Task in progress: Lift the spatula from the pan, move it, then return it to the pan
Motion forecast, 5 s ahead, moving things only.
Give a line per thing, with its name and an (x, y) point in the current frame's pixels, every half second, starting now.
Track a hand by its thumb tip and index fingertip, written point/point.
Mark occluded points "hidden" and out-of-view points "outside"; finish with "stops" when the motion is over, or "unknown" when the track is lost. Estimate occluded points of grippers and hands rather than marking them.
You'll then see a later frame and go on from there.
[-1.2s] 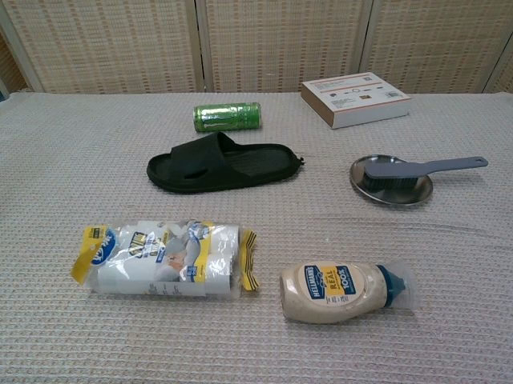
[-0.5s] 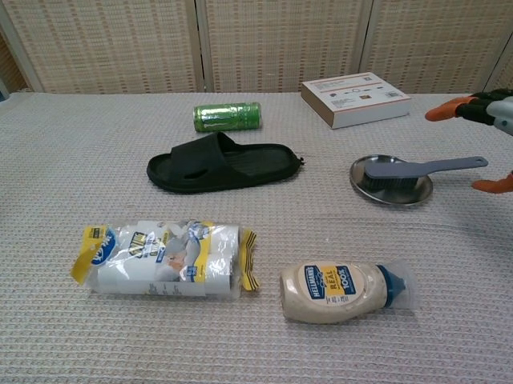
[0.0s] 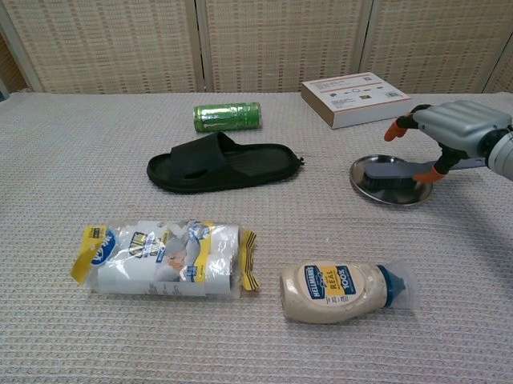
grey long-handled brush: (415, 171) (416, 172) (419, 174) (421, 175) (418, 163) (376, 133) (323, 128) (292, 142) (278, 150) (279, 148) (286, 146)
robot hand with orange fingertips: (414, 178)/(386, 138) (407, 182)/(392, 160) (408, 184)/(397, 165) (410, 186)/(399, 166) (407, 174)/(398, 154) (366, 144)/(358, 124) (316, 139)/(307, 121) (284, 155)/(275, 136) (267, 165)/(259, 146) (267, 163)/(259, 144) (275, 160)/(267, 143)

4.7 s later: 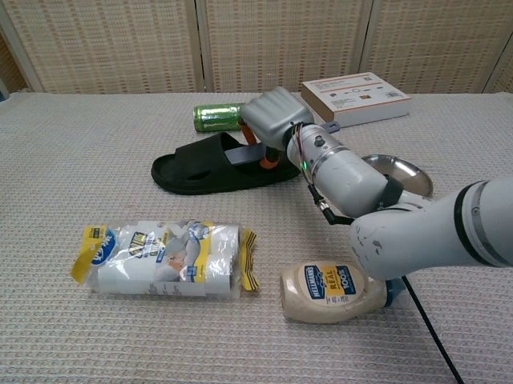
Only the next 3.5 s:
grey long-handled brush: (273, 148) (294, 145) (275, 153) (294, 137) (383, 139) (433, 170) (428, 173) (430, 173)
robot hand with orange fingertips: (261, 163)/(253, 145) (284, 158)/(276, 142) (263, 168)/(254, 149) (283, 151)/(275, 133) (374, 150)/(366, 130) (422, 182)/(411, 157) (423, 182)/(398, 136) (451, 173)/(423, 105)

